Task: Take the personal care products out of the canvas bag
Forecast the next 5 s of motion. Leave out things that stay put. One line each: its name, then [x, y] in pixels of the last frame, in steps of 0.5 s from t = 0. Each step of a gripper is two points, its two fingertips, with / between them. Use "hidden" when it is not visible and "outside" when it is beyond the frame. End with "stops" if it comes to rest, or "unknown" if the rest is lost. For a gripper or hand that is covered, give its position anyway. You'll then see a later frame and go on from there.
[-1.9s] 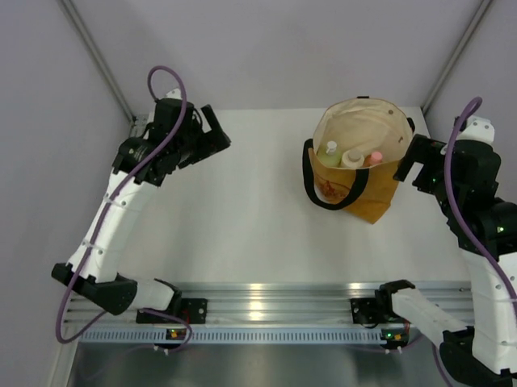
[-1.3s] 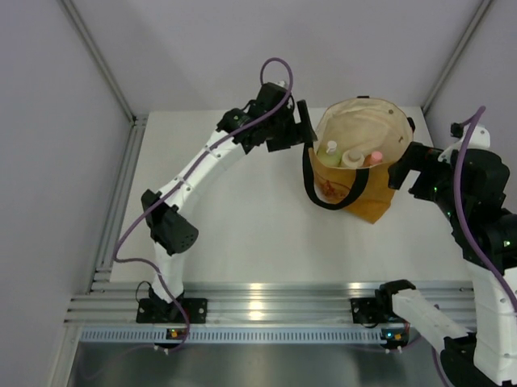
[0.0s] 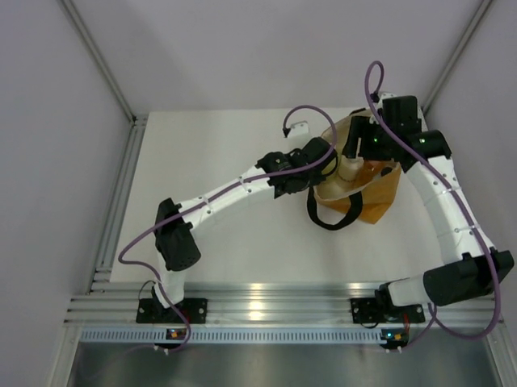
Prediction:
pale green pump bottle: [328, 166] [328, 167] [327, 167] [327, 167] [327, 167] [327, 167] [331, 162] [341, 153] [349, 145] [356, 149] [355, 184]
robot's right gripper: [343, 152]/[364, 153] [319, 145]/[338, 147] [316, 144]/[334, 146] [320, 147]/[337, 148] [322, 152]/[334, 153] [325, 151]/[333, 152] [330, 141]/[339, 141] [342, 129]/[351, 129] [349, 121]/[359, 120] [358, 118]/[369, 116] [358, 159]/[367, 154]

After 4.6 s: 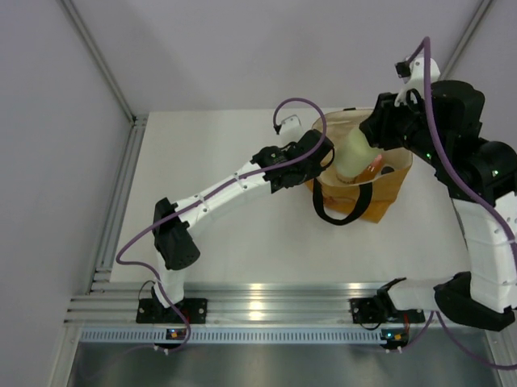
pale green pump bottle: [358, 150] [349, 196] [318, 237] [281, 260] [271, 261] stops
robot's left gripper: [313, 168]/[314, 168] [312, 165]/[313, 164] [318, 164]/[318, 164] [320, 169]/[321, 169] [319, 170]/[320, 170] [319, 171]/[320, 171] [320, 172]/[320, 172] [321, 172]/[321, 172] [322, 172]/[323, 172] [310, 185]/[311, 185] [318, 178]/[319, 178]
robot's right gripper: [363, 124]/[374, 122] [348, 180]/[356, 174] [315, 221]/[320, 213] [271, 254]/[274, 244] [263, 261]/[265, 252] [261, 259]/[263, 250] [259, 254]/[262, 243] [259, 248]/[269, 214] [326, 144]/[359, 138] [326, 156]/[355, 157] [329, 157]/[358, 150]

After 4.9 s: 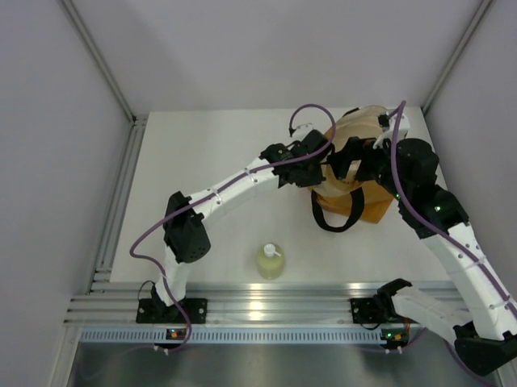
robot's left gripper: [316, 181]/[316, 181] [322, 173]/[322, 173] [321, 164]/[322, 164] [324, 165]/[325, 165] [322, 181]/[322, 181] [319, 180]/[320, 180] stops
robot's right gripper: [330, 157]/[358, 153] [328, 159]/[355, 148] [336, 157]/[362, 149] [350, 178]/[373, 178] [347, 169]/[368, 170] [344, 162]/[362, 161] [342, 160]/[359, 158] [342, 162]/[360, 159] [342, 158]/[353, 157] [344, 158]/[355, 157] [346, 150]/[357, 148]

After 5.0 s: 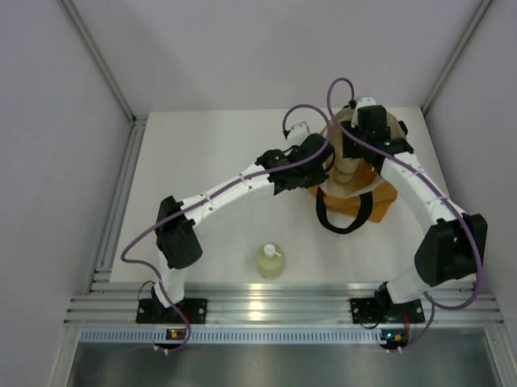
cream bottle with wide cap: [347, 164] [354, 152] [361, 153] [347, 186] [327, 229] [311, 247] [299, 250] stops
robot's right gripper: [346, 148]/[358, 147] [356, 131]/[369, 130] [368, 124]/[382, 122] [346, 164]/[357, 156] [326, 215]/[333, 205] [309, 240]/[314, 230] [295, 246]/[300, 236] [290, 244]/[295, 232] [287, 234]/[299, 211] [329, 160]/[358, 151] [355, 158]/[380, 162]

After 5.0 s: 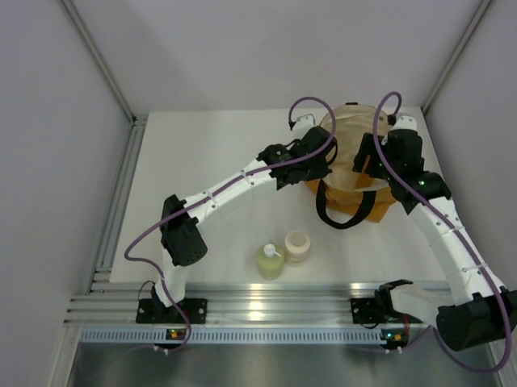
orange bottle with pink cap: [368, 172] [368, 172] [368, 172] [368, 172] [368, 170] [368, 166] [361, 153] [365, 157] [363, 175] [350, 219] [336, 231]
robot's right gripper: [357, 159]/[381, 163] [362, 160]/[387, 164] [365, 155]/[387, 156] [371, 156]/[379, 157] [370, 157]/[379, 157] [373, 142]/[382, 142] [364, 127]/[374, 126] [367, 126]/[378, 124] [366, 139]/[376, 135] [345, 190]/[352, 184] [327, 215]/[332, 207]

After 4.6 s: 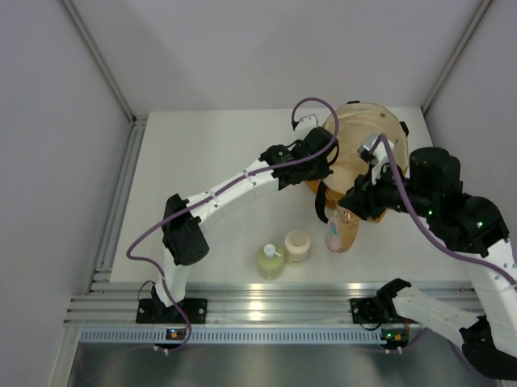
tan canvas bag with black handles: [362, 162] [362, 162] [362, 162] [362, 162] [362, 162] [362, 163] [363, 164] [366, 167] [374, 171] stops
orange bottle with pink cap: [344, 226] [333, 233] [324, 239] stops
robot's left gripper: [324, 170]/[324, 170] [324, 170]/[324, 170] [324, 170]/[324, 170] [323, 170]/[324, 170] [324, 170]/[324, 170] [326, 170]/[326, 170] [328, 171]/[328, 171] [331, 173]/[332, 173] [331, 188]/[332, 188] stops
robot's right gripper: [340, 200]/[346, 193] [324, 216]/[329, 209] [316, 227]/[320, 219] [313, 226]/[318, 219] [307, 215]/[320, 194] [350, 142]/[374, 139] [377, 163]/[401, 168] [375, 178]/[403, 184] [372, 176]/[403, 182] [380, 171]/[402, 175] [390, 169]/[404, 172]

